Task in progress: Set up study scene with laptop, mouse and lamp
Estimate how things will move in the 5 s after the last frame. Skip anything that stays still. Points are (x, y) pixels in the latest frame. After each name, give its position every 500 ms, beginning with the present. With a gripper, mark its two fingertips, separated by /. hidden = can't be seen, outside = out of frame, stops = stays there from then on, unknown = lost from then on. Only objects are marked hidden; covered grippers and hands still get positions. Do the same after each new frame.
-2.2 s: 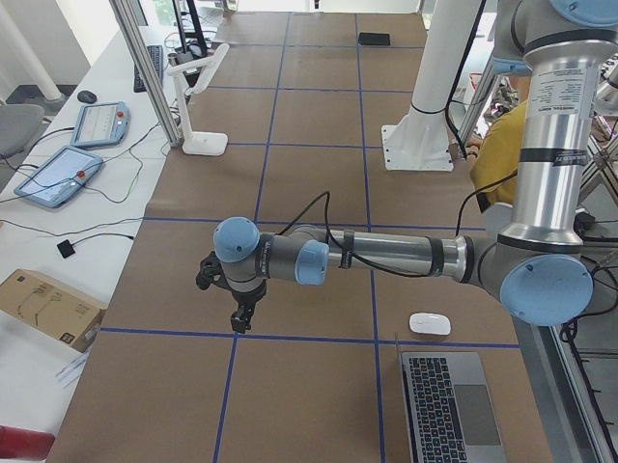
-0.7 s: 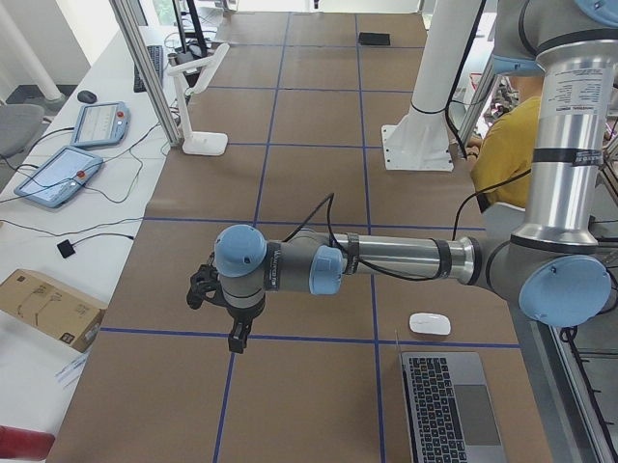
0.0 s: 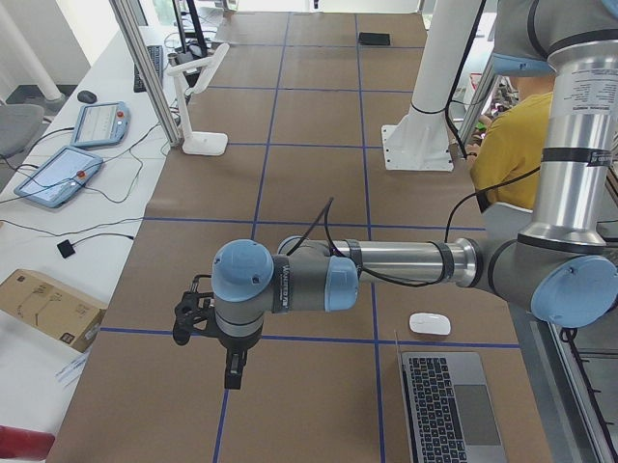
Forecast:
grey laptop: (447, 410) (447, 410) (447, 410) (447, 410) (447, 410) (447, 410) (447, 410) (446, 410) (441, 409) (431, 408) (383, 403)
robot's left gripper: (234, 378)/(241, 335) (274, 415)/(266, 369) (349, 422)/(319, 388) (405, 397)/(362, 379) (421, 378)/(377, 374) (416, 389)/(375, 388) (421, 402)/(383, 402) (419, 405)/(390, 405) (407, 406)/(398, 405) (398, 405)/(396, 404) (364, 398)/(362, 398)

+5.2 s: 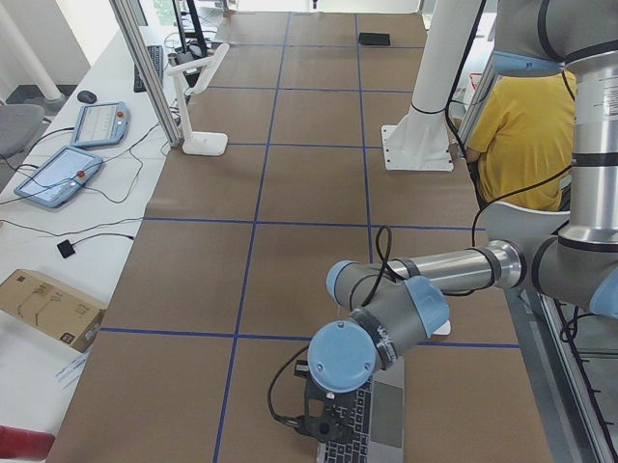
grey laptop: (360, 400) (301, 361) (286, 301) (274, 240) (266, 191) (268, 183) (269, 175) (270, 169) stops
robot's left gripper: (331, 381)/(330, 380) (272, 320)/(270, 320) (242, 233)/(241, 233) (232, 170)/(231, 169) (242, 136)/(241, 135) (253, 122)/(252, 121) (248, 121)/(246, 121) (247, 126)/(246, 126) (243, 128)/(242, 128) (241, 132)/(240, 132) (239, 134)/(237, 134)

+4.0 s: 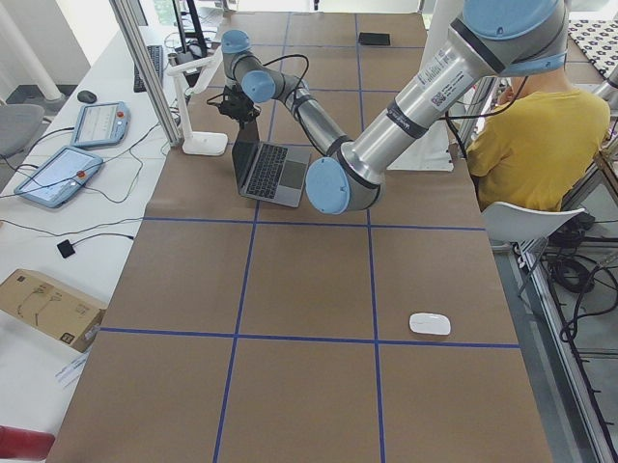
robot's left gripper: (243, 129)/(242, 128) (241, 132)/(239, 132) (238, 134)/(237, 134) (242, 134)/(231, 133) (248, 124)/(223, 121) (258, 133)/(234, 122) (264, 175)/(245, 156) (252, 228)/(240, 203) (241, 269)/(236, 240) (237, 287)/(234, 256) (236, 293)/(235, 261)
robot's right gripper: (316, 12)/(314, 4) (316, 12)/(314, 4) (316, 12)/(314, 4) (316, 12)/(314, 4) (316, 12)/(314, 4) (316, 12)/(314, 4) (315, 12)/(313, 5) (318, 13)/(315, 6) (321, 13)/(318, 6) (322, 3)/outside (320, 1)/outside

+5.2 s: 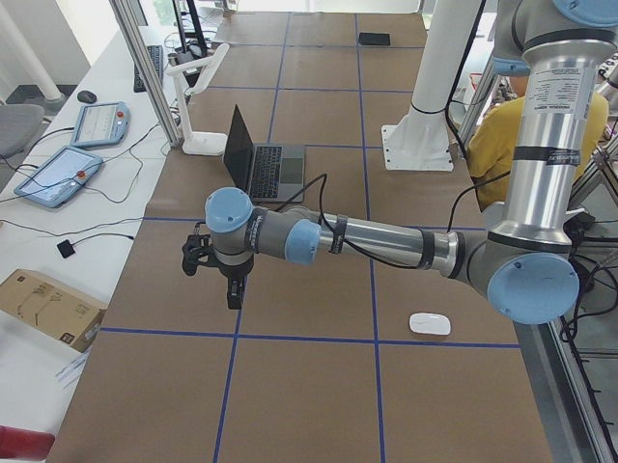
robot's left gripper: (238, 306)/(242, 273) (254, 328)/(258, 294) (257, 331)/(261, 296) (260, 330)/(264, 296) (260, 329)/(264, 295) (259, 327)/(263, 293) (261, 329)/(265, 295) stops
robot's right gripper: (319, 1)/outside (321, 4)/outside (333, 12)/(348, 9) (346, 27)/(361, 21) (358, 30)/(372, 22) (358, 32)/(371, 24) (355, 36)/(368, 27) (356, 37)/(368, 29) (359, 37)/(369, 29) stops

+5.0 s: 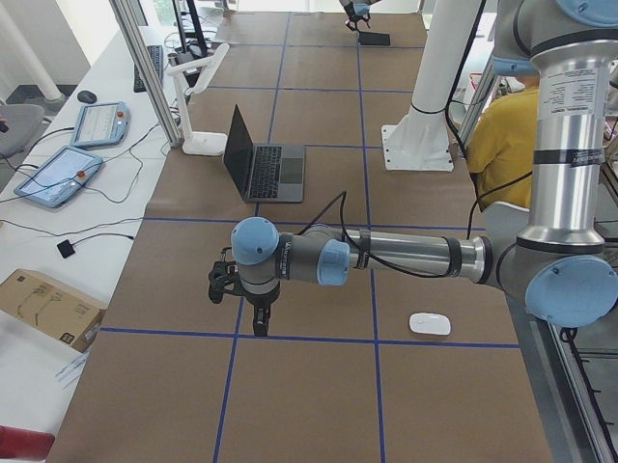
black mouse pad: (374, 39) (374, 39) (372, 40) (359, 40) (330, 40) (304, 42) (293, 55) (282, 67) (280, 82) (281, 97) (288, 109)
robot's left gripper: (263, 330)/(267, 295) (263, 328)/(267, 294) (262, 327)/(266, 292) (262, 327)/(266, 292) (263, 327)/(267, 293) (270, 332)/(273, 298) (277, 338)/(279, 303) stops
robot's right gripper: (361, 36)/(370, 30) (365, 35)/(367, 33) (363, 33)/(363, 33) (356, 27)/(356, 27) (332, 27)/(332, 27) (306, 26)/(306, 25) (292, 29)/(292, 29) (285, 49)/(285, 49) (281, 67)/(281, 67) (285, 81)/(285, 81) (290, 93)/(290, 93)

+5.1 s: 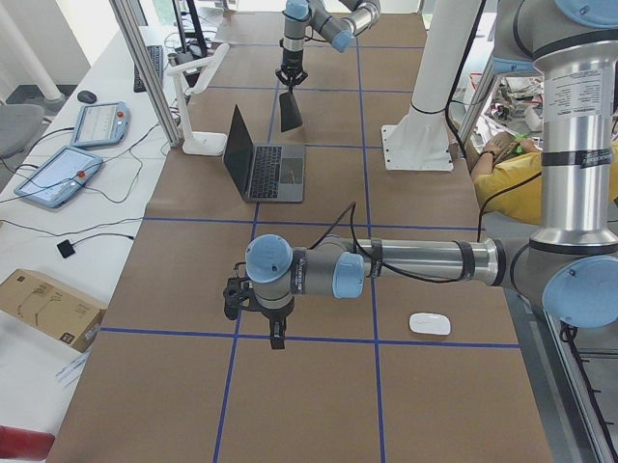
black mouse pad: (290, 112) (286, 114) (283, 115) (279, 117) (280, 120) (281, 123) (282, 126) (279, 128) (277, 128) stops
robot's right gripper: (290, 95)/(290, 95) (277, 106)/(277, 106) (267, 110)/(267, 110) (265, 106)/(265, 106) (264, 104)/(264, 104) (266, 110)/(266, 110) (264, 119)/(265, 119) (263, 121)/(263, 121) (258, 120)/(268, 122) (255, 119)/(273, 118) (263, 112)/(273, 103)

